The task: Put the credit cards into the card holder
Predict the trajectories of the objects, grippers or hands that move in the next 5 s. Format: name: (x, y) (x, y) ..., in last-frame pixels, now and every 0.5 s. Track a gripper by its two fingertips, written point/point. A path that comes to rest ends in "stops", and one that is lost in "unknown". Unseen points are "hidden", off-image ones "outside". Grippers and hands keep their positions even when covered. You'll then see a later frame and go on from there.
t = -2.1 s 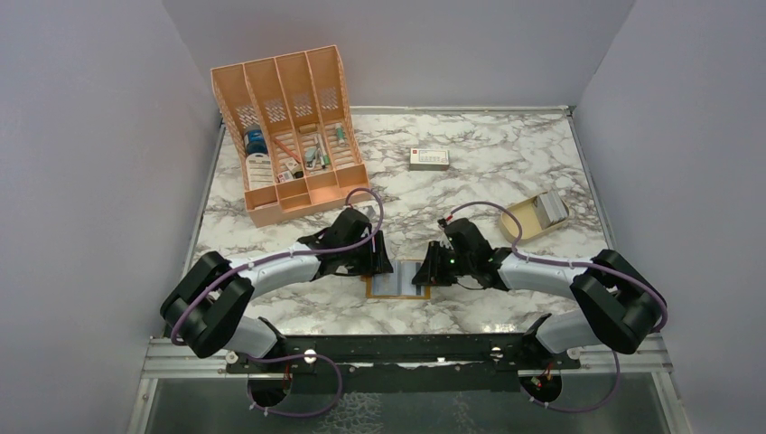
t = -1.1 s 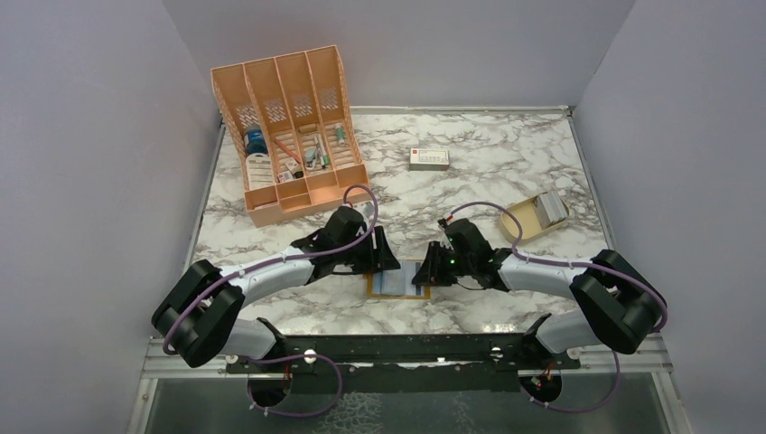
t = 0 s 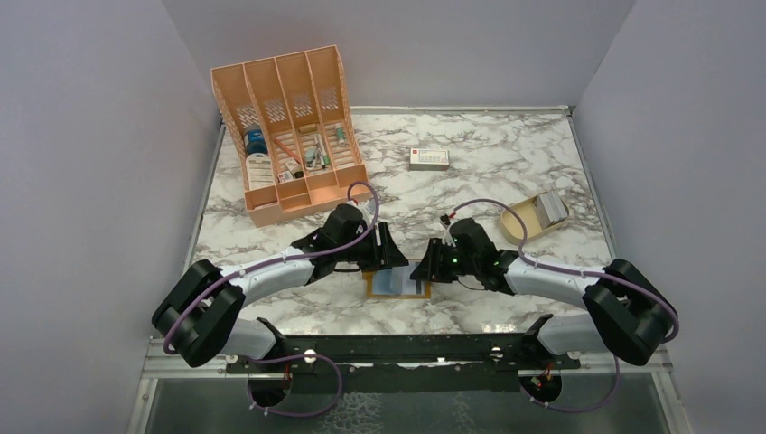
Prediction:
robot's left gripper: (394, 265)/(408, 262) (400, 263)/(404, 262) (401, 264)/(402, 264) (398, 268)/(405, 266) (379, 257)/(406, 256) (364, 251)/(394, 257) (356, 245)/(386, 255) stops
robot's right gripper: (411, 276)/(418, 277) (404, 274)/(411, 275) (405, 275)/(413, 276) (420, 255)/(429, 255) (447, 213)/(461, 211) (513, 196)/(529, 196) (541, 205)/(556, 203) (543, 212)/(556, 210) (544, 210)/(555, 209) stops

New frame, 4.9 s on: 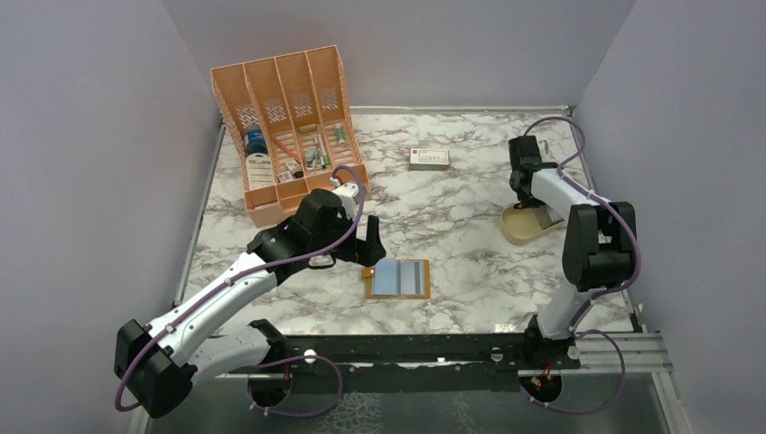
grey patterned credit card: (542, 212) (542, 212) (542, 212) (539, 211) (537, 206) (512, 199) (458, 223) (416, 261) (411, 276) stops
robot's left gripper: (354, 242)/(385, 253) (355, 243)/(385, 253) (355, 243)/(385, 253) (355, 242)/(385, 252) (365, 257)/(376, 260) (368, 276)/(370, 277) (374, 280)/(375, 280) (376, 282)/(377, 282) (367, 285)/(372, 285) stops
robot's right gripper: (541, 205)/(555, 204) (543, 207)/(554, 205) (546, 205)/(554, 204) (543, 204)/(546, 203) (540, 198)/(541, 198) (522, 186)/(524, 186) (453, 223)/(455, 223) (417, 260)/(419, 260) (415, 269)/(416, 269) (413, 272)/(414, 272) (411, 273)/(412, 274)

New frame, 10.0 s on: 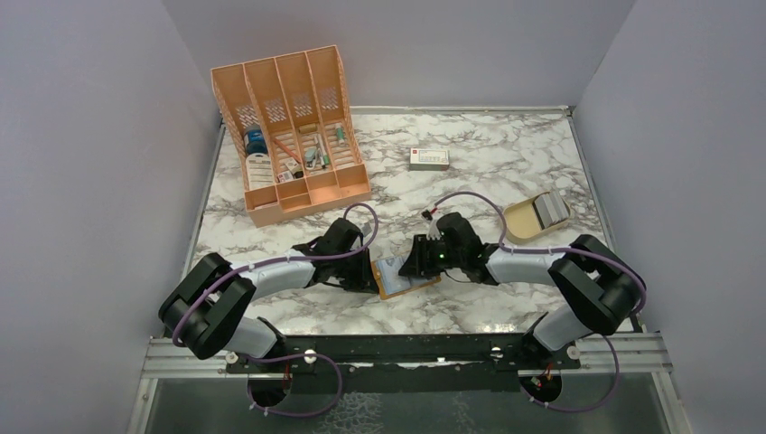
robot's left gripper: (377, 290)/(379, 290) (377, 290)/(378, 290) (373, 275)/(377, 275) (371, 273)/(373, 272) (372, 273)/(374, 273) (366, 270)/(375, 269) (357, 248)/(387, 250) (350, 252)/(380, 259) stops
robot's right gripper: (400, 272)/(406, 272) (398, 275)/(402, 273) (404, 273)/(412, 272) (399, 268)/(409, 267) (398, 267)/(403, 266) (401, 254)/(413, 253) (448, 208)/(465, 206) (514, 182)/(532, 182) (535, 196)/(555, 195) (539, 213)/(560, 210) (548, 212)/(562, 211)

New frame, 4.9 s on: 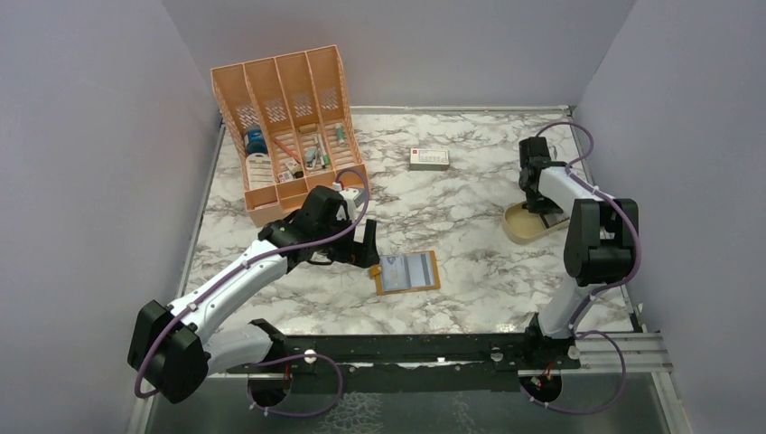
grey credit card with black stripe: (543, 212) (544, 212) (544, 212) (536, 208) (496, 194) (443, 231) (434, 225) (430, 234) (423, 247) (416, 259) (410, 270)
robot's left gripper: (349, 252)/(378, 260) (349, 252)/(378, 260) (348, 252)/(378, 260) (351, 251)/(381, 259) (370, 250)/(392, 250) (390, 240)/(401, 234) (416, 241)/(423, 237) (423, 226)/(423, 226) (411, 233)/(411, 233) (401, 257)/(401, 257) (402, 261)/(402, 261)
robot's right gripper: (548, 212)/(563, 211) (551, 210)/(561, 209) (552, 206)/(557, 206) (541, 198)/(543, 198) (497, 195)/(499, 195) (448, 235)/(448, 236) (440, 224)/(440, 224) (439, 236)/(439, 236) (439, 242)/(445, 243) (438, 260)/(445, 261) (432, 265)/(436, 266)

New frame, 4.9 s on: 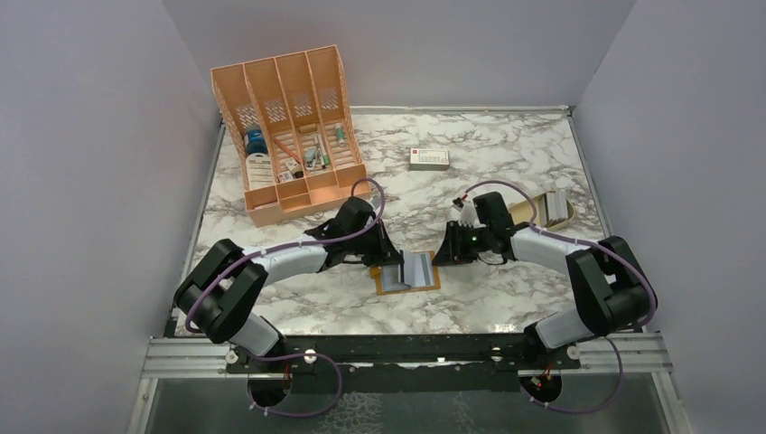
robot's right gripper: (433, 263)/(438, 263) (431, 266)/(434, 266) (428, 254)/(436, 253) (424, 263)/(431, 261) (428, 261)/(432, 261) (428, 262)/(432, 261) (427, 261)/(431, 260) (428, 263)/(432, 262) (429, 270)/(436, 269) (428, 277)/(432, 277) (428, 278)/(432, 279)

